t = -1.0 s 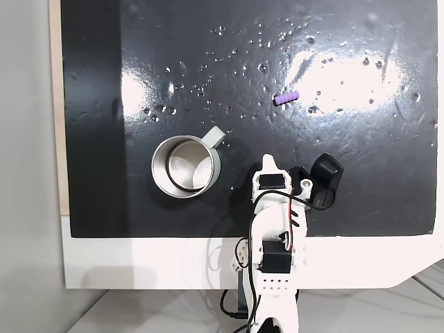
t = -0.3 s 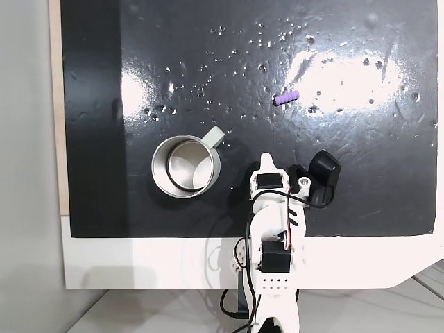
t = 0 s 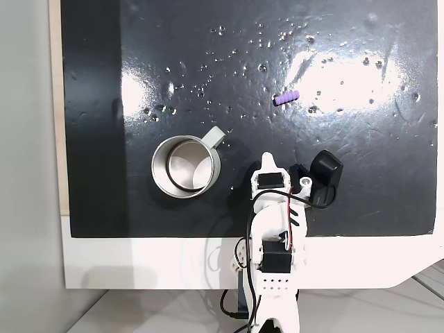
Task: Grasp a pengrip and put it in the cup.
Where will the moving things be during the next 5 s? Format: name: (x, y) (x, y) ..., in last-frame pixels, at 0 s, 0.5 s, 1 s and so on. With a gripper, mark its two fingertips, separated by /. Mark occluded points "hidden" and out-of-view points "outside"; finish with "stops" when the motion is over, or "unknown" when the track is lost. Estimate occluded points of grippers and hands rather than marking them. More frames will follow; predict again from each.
gripper: (273, 154)/(273, 154) (281, 148)/(281, 148) (294, 134)/(294, 134) (296, 119)/(300, 108) (297, 110)/(303, 92) (288, 104)/(293, 86) (284, 108)/(287, 98) (284, 110)/(285, 109) (270, 116)/(271, 115) (226, 129)/(226, 128) (186, 155)/(186, 154)

